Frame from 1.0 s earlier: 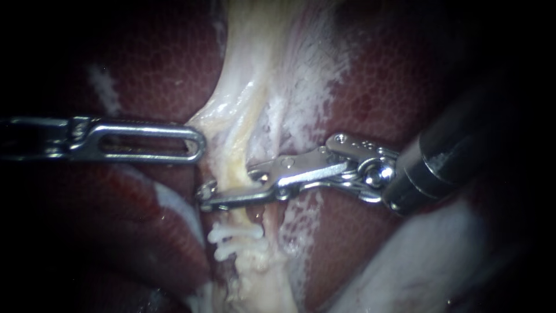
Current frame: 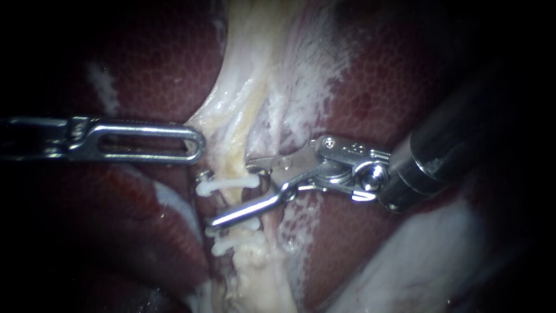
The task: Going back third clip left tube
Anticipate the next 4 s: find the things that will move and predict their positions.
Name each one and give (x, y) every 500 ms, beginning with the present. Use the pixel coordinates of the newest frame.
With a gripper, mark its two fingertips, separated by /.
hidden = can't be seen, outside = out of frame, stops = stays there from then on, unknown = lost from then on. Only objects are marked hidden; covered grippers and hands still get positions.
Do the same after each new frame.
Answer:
white surgical clip: (228, 184) (233, 182) (234, 183) (236, 186) (237, 186) (239, 186) (246, 185) (255, 185) (263, 184)
pale yellowish duct: (236, 165) (238, 165) (238, 166) (240, 167) (240, 167) (243, 167) (248, 168) (256, 168) (263, 168)
left gripper: (204, 146)/(202, 142) (204, 146)/(201, 142) (203, 146)/(201, 142) (203, 144)/(201, 141) (203, 143)/(201, 140) (205, 144)/(202, 140) (214, 146)/(211, 143) (226, 148)/(223, 148) (239, 149)/(236, 152)
right gripper: (199, 177)/(209, 227) (203, 168)/(215, 225) (232, 156)/(245, 213) (300, 141)/(314, 198) (331, 132)/(344, 191) (342, 133)/(355, 192) (340, 137)/(353, 197) (339, 139)/(351, 200) (337, 141)/(350, 203)

